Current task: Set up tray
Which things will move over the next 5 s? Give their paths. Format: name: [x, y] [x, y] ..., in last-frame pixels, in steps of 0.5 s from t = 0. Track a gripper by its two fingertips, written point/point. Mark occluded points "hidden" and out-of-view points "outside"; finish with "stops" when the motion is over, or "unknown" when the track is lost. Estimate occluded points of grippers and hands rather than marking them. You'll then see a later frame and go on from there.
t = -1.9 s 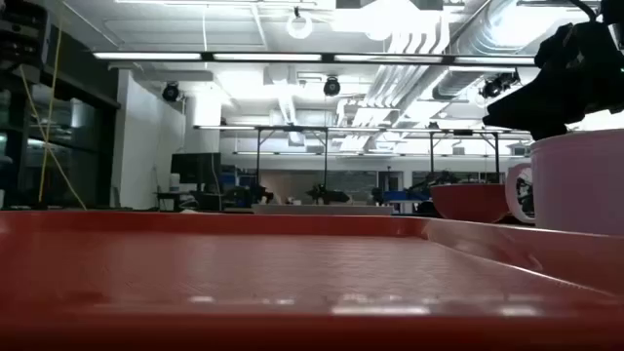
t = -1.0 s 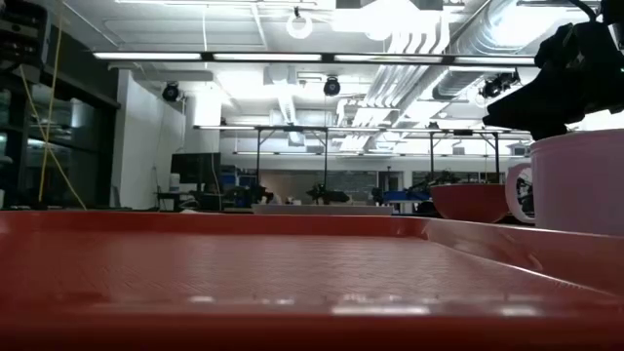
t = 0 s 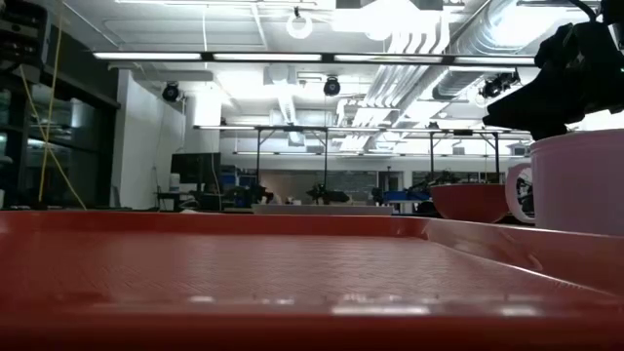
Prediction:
robot's right gripper: [486, 113]/[484, 120] [486, 113]/[484, 120] [485, 109]/[483, 117] [485, 72]/[481, 84] outside/[490, 7] [509, 25]/[499, 38] [554, 53]/[542, 66] [555, 74]/[545, 86] [576, 89]/[564, 101] [571, 91]/[560, 102] [572, 118]/[551, 134]

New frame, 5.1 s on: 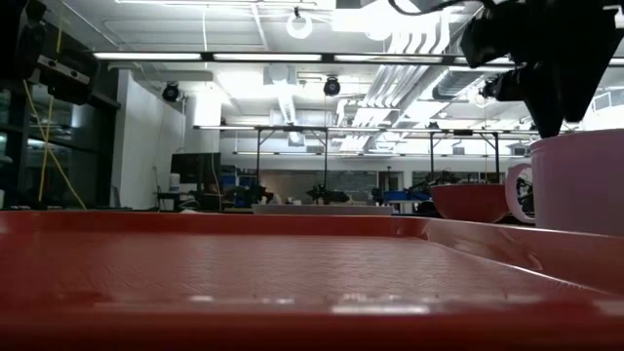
pink mug: [588, 189] [586, 189] [584, 189] [579, 189] [576, 188] [579, 173] [573, 136] [530, 88] [480, 61] [447, 28] [407, 12]
robot's right gripper: [571, 128]/[549, 142] [567, 155]/[546, 163] [550, 169]/[536, 172] [548, 169]/[543, 170] [546, 169]/[545, 169] [556, 161]/[556, 161] [551, 120]/[551, 120] [507, 86]/[507, 86] [460, 65]/[460, 65] [435, 41]/[435, 41] [383, 29]/[383, 29]

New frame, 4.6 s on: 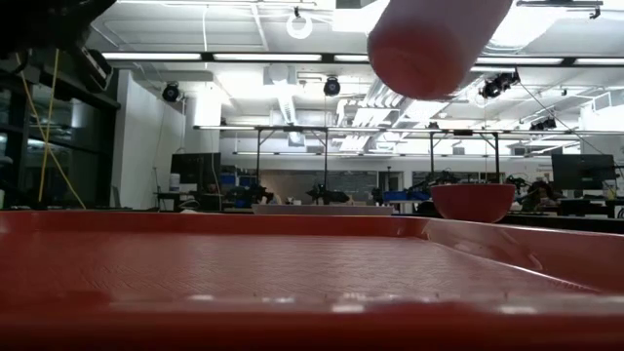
pink mug: [442, 21] [398, 10] [363, 0] [365, 0] [367, 0] [367, 0] [370, 0] [373, 0] [373, 0] [371, 0] [369, 14]
robot's left gripper: outside outside outside outside outside outside outside outside outside outside [290, 17]/outside
robot's right gripper: [429, 38]/[429, 38] [370, 18]/[370, 18] outside outside outside outside outside outside outside outside [355, 3]/[355, 3]

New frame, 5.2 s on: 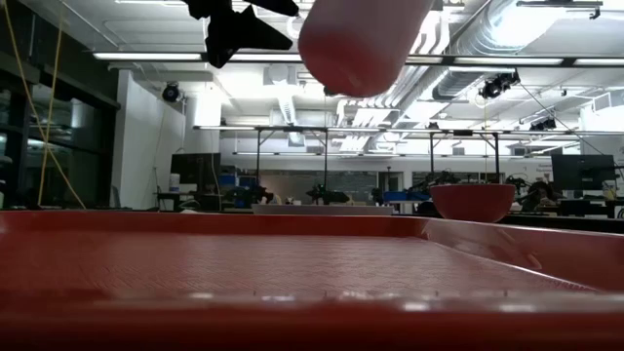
pink mug: [368, 23] [343, 23] [321, 25] [310, 43] [308, 41] [307, 38] [305, 36] [303, 49] [301, 63] [299, 76] [251, 111]
robot's left gripper: [290, 20]/outside [290, 34]/outside [286, 42]/[299, 16] [289, 36]/[297, 23] [291, 33]/[291, 31] [291, 32]/[292, 31] [292, 31]/[292, 30] [288, 37]/[288, 37] [280, 48]/[280, 48] [269, 62]/[269, 62] [219, 76]/[219, 76]
robot's right gripper: [352, 16]/[352, 16] [323, 9]/[323, 9] [322, 16]/[322, 16] [318, 31]/[318, 31] [310, 35]/[310, 35] [309, 34]/[309, 34] [312, 33]/[312, 33] [308, 34]/[309, 35] [304, 26]/[306, 36] [302, 18]/[304, 30] [310, 32]/[312, 41]

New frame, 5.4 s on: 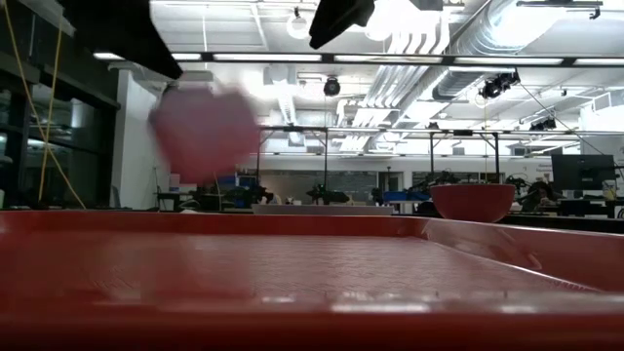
pink mug: [204, 133] [156, 182] [126, 182] [76, 181] [34, 177] stops
robot's left gripper: [176, 47]/[176, 47] [152, 45]/[152, 45] [115, 11]/[111, 5] outside outside outside outside outside outside outside outside
robot's right gripper: [311, 37]/[312, 44] [336, 41]/[336, 47] [343, 47]/[344, 52] [343, 47]/[343, 52] [343, 43]/[343, 50] [337, 30]/[337, 37] outside outside outside [97, 63]/[115, 76] [87, 91]/[107, 101]

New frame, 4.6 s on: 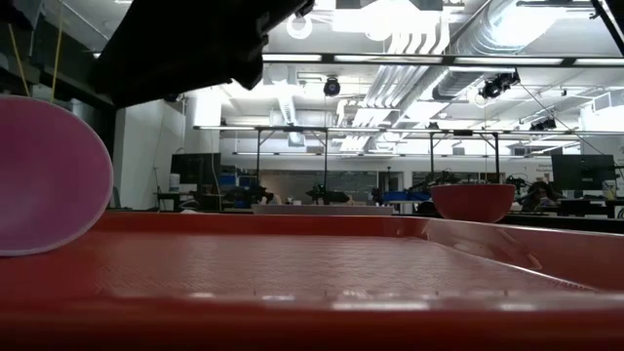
pink mug: [34, 177] [34, 177] [20, 176] [20, 176] [31, 173] [35, 162] [62, 154] [112, 161] [132, 168] [122, 168] [113, 175]
robot's right gripper: [93, 82]/[112, 92] [81, 99]/[102, 110] [68, 154]/[92, 159] [66, 157]/[91, 161] [83, 153]/[92, 155] [90, 158]/[91, 158] [138, 128]/[138, 128] [164, 117]/[164, 117] [185, 136]/[185, 136] [169, 126]/[173, 129] [158, 117]/[172, 129]

